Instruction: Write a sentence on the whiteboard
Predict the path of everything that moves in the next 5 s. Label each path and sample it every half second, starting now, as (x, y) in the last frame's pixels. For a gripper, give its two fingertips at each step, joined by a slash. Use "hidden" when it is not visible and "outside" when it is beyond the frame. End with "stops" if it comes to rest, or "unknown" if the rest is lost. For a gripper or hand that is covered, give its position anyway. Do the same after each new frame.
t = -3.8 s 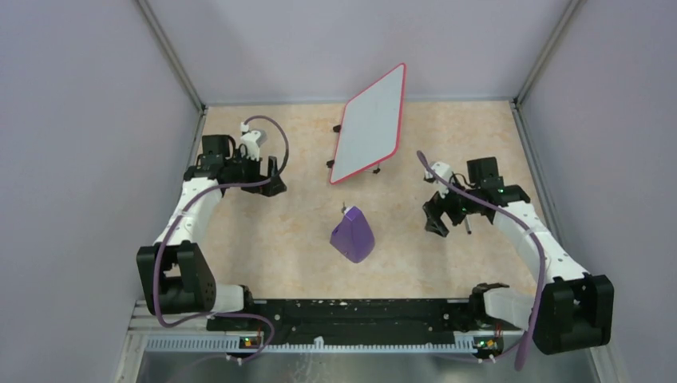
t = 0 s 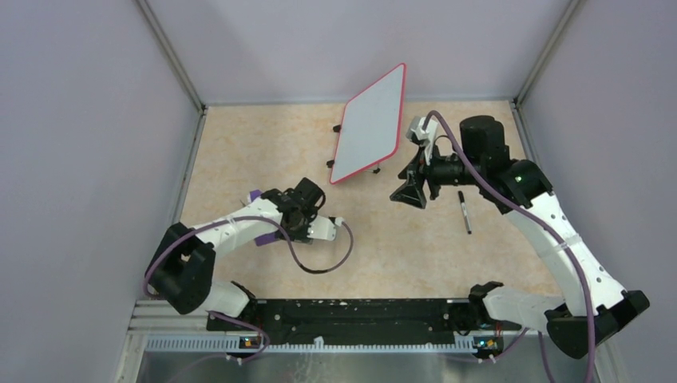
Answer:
red-framed whiteboard: (369, 125) (369, 125) (369, 125) (369, 125) (369, 125) (369, 125) (373, 126) (383, 128) (393, 129) stops
purple wedge-shaped object: (266, 219) (234, 212) stops
robot's left gripper: (286, 214)/(283, 232) (250, 200)/(249, 222) (267, 159)/(277, 181) (257, 128)/(283, 139) (257, 124)/(286, 133) stops
robot's right gripper: (391, 195)/(398, 177) (388, 193)/(396, 177) (366, 151)/(374, 141) (334, 143)/(339, 138) (318, 143)/(323, 139) (319, 159)/(324, 156) (321, 170)/(325, 166) (342, 190)/(346, 186) (382, 203)/(387, 199) (359, 204)/(363, 199) (357, 190)/(362, 185)

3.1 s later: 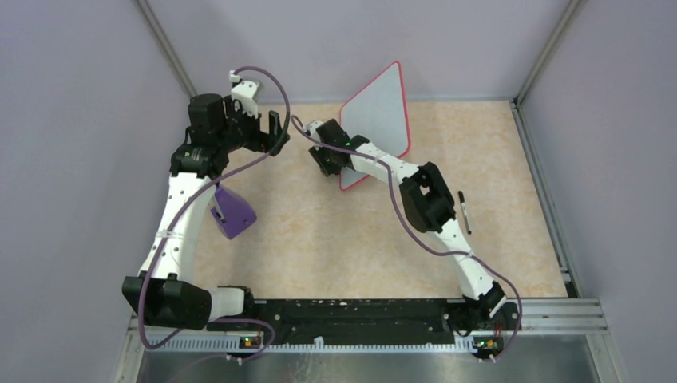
red-framed whiteboard: (373, 126) (385, 129) (394, 129) (395, 129) (396, 128) (401, 125) (406, 122) (406, 122) (402, 121) (391, 145) (377, 185)
robot's right gripper: (323, 173)/(327, 169) (347, 195)/(352, 190) (387, 205)/(392, 200) (352, 194)/(357, 188) (362, 190)/(366, 185) (404, 189)/(409, 185) (431, 187)/(441, 182) (423, 176)/(433, 173) (428, 172)/(431, 172) (429, 189)/(431, 188) (427, 218)/(428, 216)

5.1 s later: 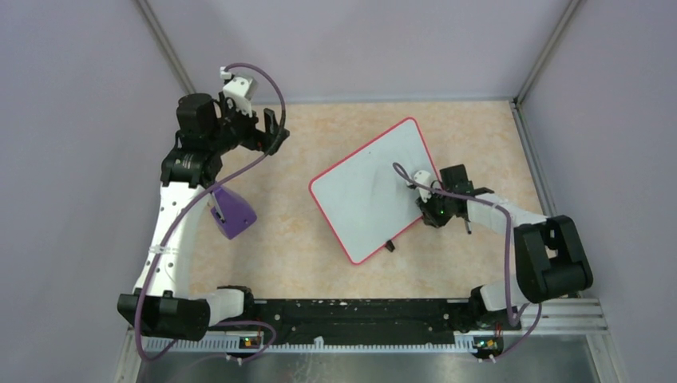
red-framed whiteboard: (376, 190) (376, 203) (376, 205) (377, 205) (377, 205) (377, 205) (376, 205) (372, 207) (367, 210) stops
robot's right gripper: (426, 221)/(428, 220) (423, 230)/(425, 228) (426, 245)/(430, 238) (428, 249)/(433, 240) (421, 242)/(428, 232) (418, 249)/(422, 240) (423, 236)/(432, 224) (417, 241)/(422, 231) (418, 255)/(422, 242) (458, 219)/(467, 212) (466, 217)/(473, 214)

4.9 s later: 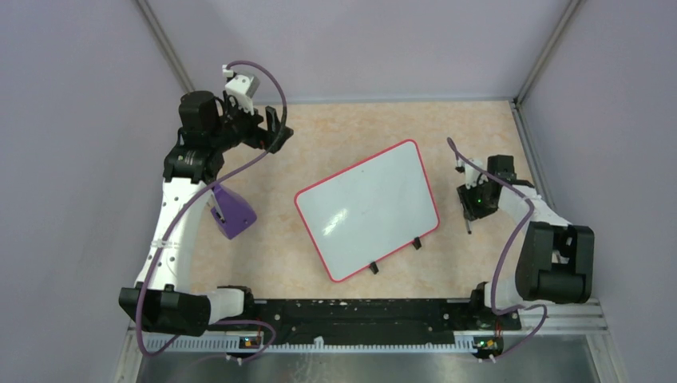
white marker pen: (464, 212) (468, 212) (466, 146) (399, 176) (379, 183) (376, 186) (376, 184) (374, 181) (366, 177) (356, 162) (354, 147)
black marker cap: (461, 197) (458, 198) (453, 130) (386, 167) (367, 178) (365, 181) (364, 179) hidden hidden (336, 160) (333, 146)
robot's left gripper: (264, 117)/(292, 129) (265, 118)/(292, 131) (273, 106)/(297, 124) (324, 128)/(336, 149) (352, 160)/(358, 173) (358, 170)/(361, 180) (356, 169)/(357, 177) (364, 174)/(365, 180) (366, 181)/(366, 182) (341, 162)/(342, 163) (335, 146)/(335, 147)
robot's right gripper: (466, 216)/(473, 213) (468, 215)/(468, 215) (470, 146)/(470, 146) (401, 180)/(401, 180) (389, 188)/(389, 188) (389, 193)/(389, 193) (389, 186)/(389, 186) (384, 187)/(384, 187) (383, 186)/(383, 184) (389, 162)/(399, 144) (387, 145)/(386, 138)

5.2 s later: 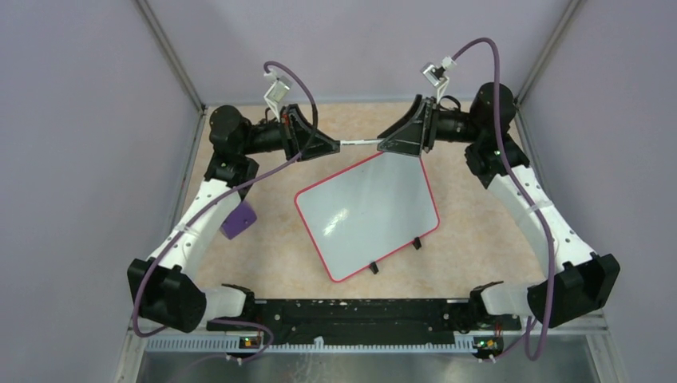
white marker pen: (354, 143) (358, 143) (360, 145) (363, 144) (385, 127) (413, 132) (435, 149) (446, 151) (441, 153) (429, 158) (417, 163)
black marker cap: (333, 143) (340, 144) (343, 145) (342, 146) (319, 134) (283, 129) hidden hidden hidden (274, 202) (274, 202)
robot's left gripper: (339, 145)/(339, 147) (346, 145)/(346, 147) (350, 147)/(350, 149) (351, 149)/(351, 150) (327, 137)/(327, 138) (283, 118)/(285, 119) (270, 173)/(272, 174) (281, 197)/(284, 198) (279, 207)/(282, 208) (273, 206)/(275, 207) (270, 207)/(283, 211)
robot's right gripper: (377, 146)/(377, 139) (367, 142)/(368, 140) (361, 146)/(362, 144) (361, 147)/(361, 146) (384, 130)/(384, 130) (417, 129)/(418, 129) (437, 148)/(438, 148) (444, 149)/(445, 148) (439, 151)/(440, 151) (428, 158)/(429, 157) (416, 161)/(416, 161)

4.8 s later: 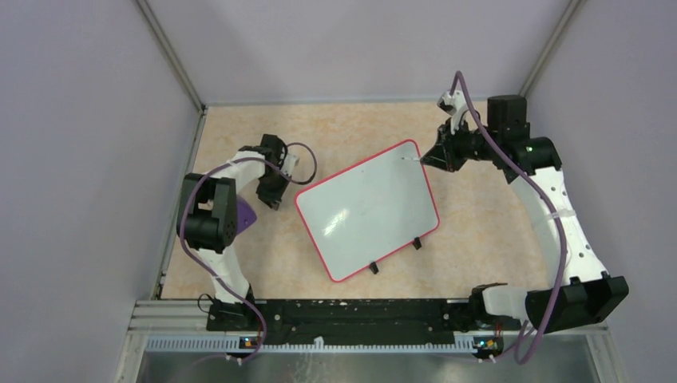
white marker pen: (422, 160) (412, 167) (403, 173) (399, 179) (396, 188) (390, 197) (369, 202) (343, 199) (333, 197) stops
robot's left gripper: (273, 206)/(277, 208) (271, 187)/(292, 195) (279, 146)/(301, 157) (327, 163)/(334, 173) (347, 184)/(348, 185) (357, 182)/(359, 184) (315, 169)/(321, 174) (316, 183)/(318, 185) stops
robot's right gripper: (422, 159)/(422, 158) (410, 165)/(411, 164) (404, 172)/(404, 171) (401, 178)/(401, 177) (398, 186)/(398, 186) (397, 195)/(397, 194) (372, 200)/(372, 200) (343, 194)/(343, 194) (332, 196)/(332, 196) stops

